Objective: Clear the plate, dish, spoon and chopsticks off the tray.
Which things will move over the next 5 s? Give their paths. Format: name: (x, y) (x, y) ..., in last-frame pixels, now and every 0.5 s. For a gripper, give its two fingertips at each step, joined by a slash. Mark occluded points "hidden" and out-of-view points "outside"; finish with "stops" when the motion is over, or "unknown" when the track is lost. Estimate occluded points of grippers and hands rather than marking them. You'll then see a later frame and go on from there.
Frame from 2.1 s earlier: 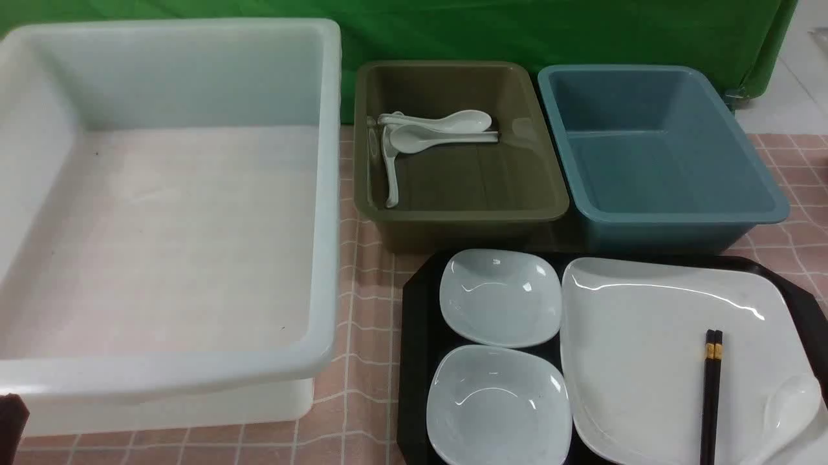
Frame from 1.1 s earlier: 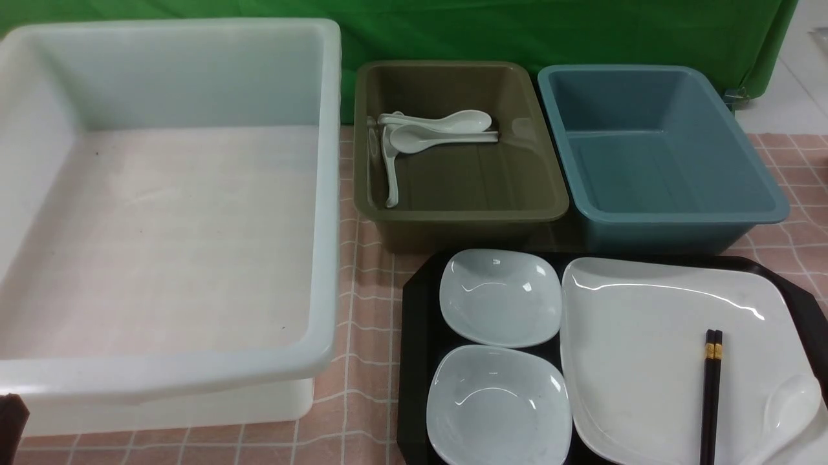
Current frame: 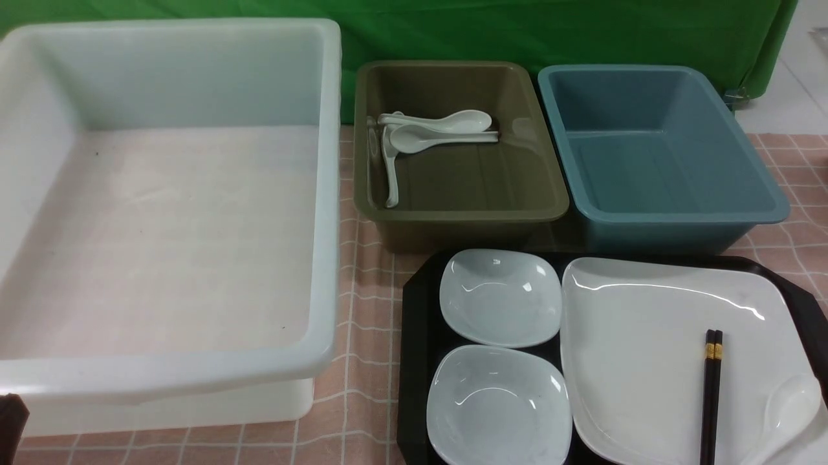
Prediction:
white soup spoon: (783, 420) (783, 420) (783, 420) (783, 420) (771, 413) (764, 373) (732, 303) (611, 239) (490, 175) (466, 163) (466, 163)
robot's right gripper: outside outside outside (765, 410)/outside (740, 415)/(799, 426) (750, 399)/(772, 403) (717, 190)/(738, 191) (480, 44)/(498, 47) (507, 113)/(535, 108) (700, 279)/(704, 278) (708, 382)/(750, 388)

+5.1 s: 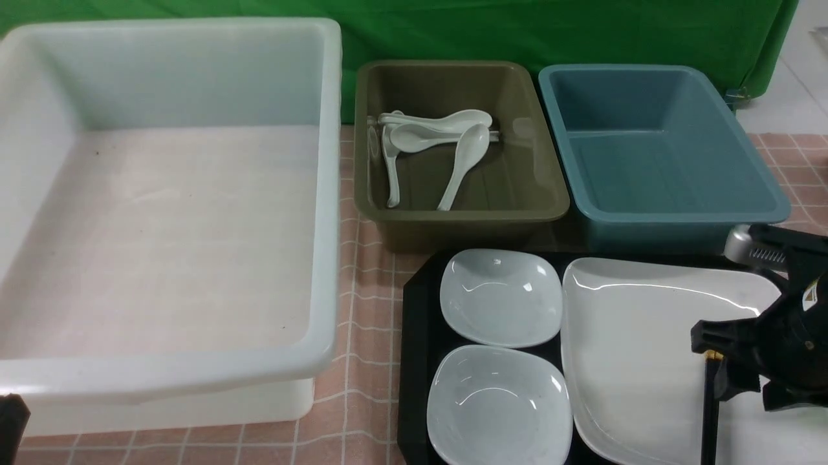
black chopstick with gold band: (708, 403) (708, 403) (726, 411) (778, 236) (691, 143) (626, 145) (607, 172) stops
black chopstick with gold band: (715, 403) (715, 403) (734, 411) (788, 236) (697, 143) (660, 145) (660, 172) stops
robot's left gripper: (10, 406)/(14, 406) (10, 406)/(14, 406) (10, 406)/(14, 406) (10, 406)/(14, 406) (10, 406)/(14, 406) (10, 406)/(14, 406) (10, 406)/(14, 406) (7, 406)/(11, 406) (4, 374)/(5, 372) outside (265, 129)/(267, 128)
robot's right gripper: (716, 382)/(765, 391) (691, 394)/(737, 404) (711, 407)/(730, 410) (760, 211)/(781, 210) outside (637, 115)/(664, 116) (777, 113)/(780, 112) outside outside outside outside

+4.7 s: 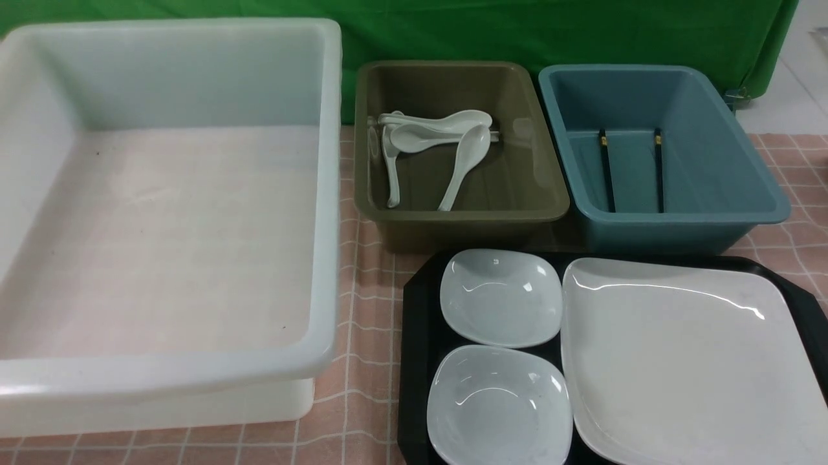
small white dish: (499, 408) (499, 408) (499, 408) (499, 408) (499, 409) (499, 410) (499, 411) (503, 413) (510, 385) (532, 251) (253, 136)
robot's left gripper: outside (411, 276)/(414, 276) (468, 342)/(494, 361) (459, 331)/(486, 366) (452, 329)/(478, 362) (449, 352)/(477, 383) (458, 361)/(467, 369) (462, 363)/(472, 372) (459, 372)/(471, 381) (485, 233)/(487, 234) (192, 36)/(195, 36)

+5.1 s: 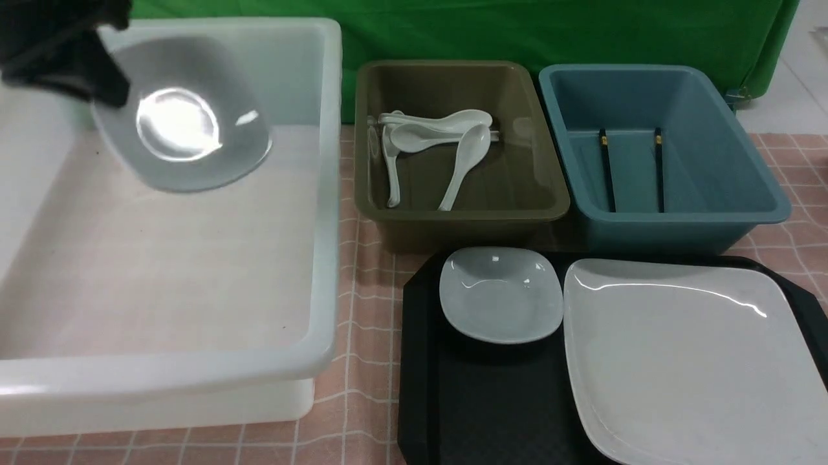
small white dish: (182, 114) (180, 234) (186, 233) (193, 233) stops
small white dish: (502, 294) (502, 294) (502, 294) (502, 294) (502, 294) (502, 294) (501, 293) (479, 261) (383, 126) (222, 114) (165, 176)
robot's left gripper: (121, 89)/(124, 89) (134, 204)/(136, 204) (172, 207)/(175, 208) (104, 156)/(139, 165) (319, 80)/(319, 80) (504, 282)/(512, 301) (534, 313)/(541, 352) (517, 322)/(519, 331) (571, 199)/(572, 201) (184, 96)/(185, 97) (199, 188)/(200, 189)

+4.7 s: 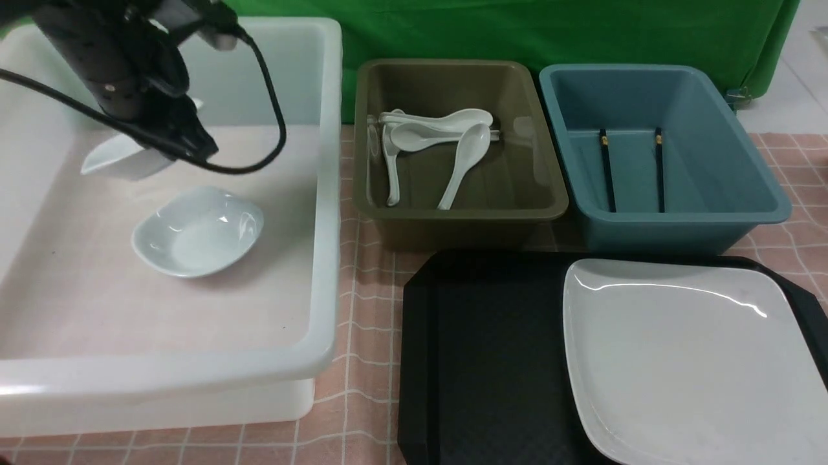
small white dish: (198, 232) (195, 232) (194, 232) (193, 232) (199, 234) (232, 241) (259, 246) (269, 249) (267, 251) (268, 261) (270, 301)
small white dish: (140, 142) (181, 198) (195, 223) (190, 225) (197, 227) (229, 235) (258, 240) (269, 243) (268, 244) (269, 255) (269, 292)
large white plastic tub: (155, 222) (155, 222) (155, 222) (155, 222) (155, 222) (158, 222) (169, 222) stops
robot's left gripper: (180, 141)/(181, 142) (215, 210)/(216, 211) (195, 196)/(221, 215) (114, 158)/(158, 174) (128, 190)/(170, 188) (192, 253)/(222, 247) (214, 274)/(238, 267) (198, 243)/(229, 236) (170, 155)/(193, 154) (224, 248)/(224, 248) (216, 266)/(216, 266)

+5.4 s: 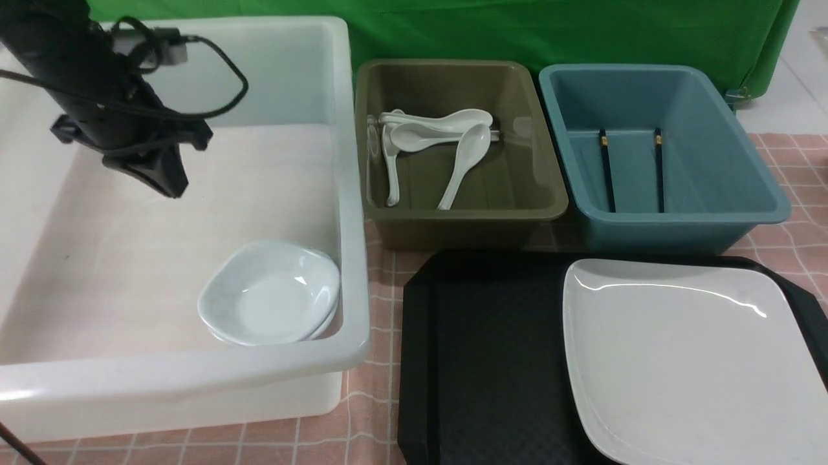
large white square plate: (696, 366) (696, 366) (696, 366) (696, 366) (696, 366) (696, 366) (696, 366) (687, 361) (680, 356) (677, 354) (671, 351)
robot's left gripper: (183, 190)/(184, 190) (251, 134)/(252, 134) (495, 226)/(498, 227) (518, 285)/(551, 303) (498, 283)/(538, 307) (494, 281)/(534, 306) (493, 281)/(533, 305) (493, 281)/(533, 305) (495, 282)/(535, 306) (498, 283)/(538, 307) (493, 270)/(525, 289)
robot's right gripper: outside outside outside outside outside outside outside (805, 439)/outside (803, 414)/outside (779, 416)/(814, 440) (781, 419)/(803, 434)

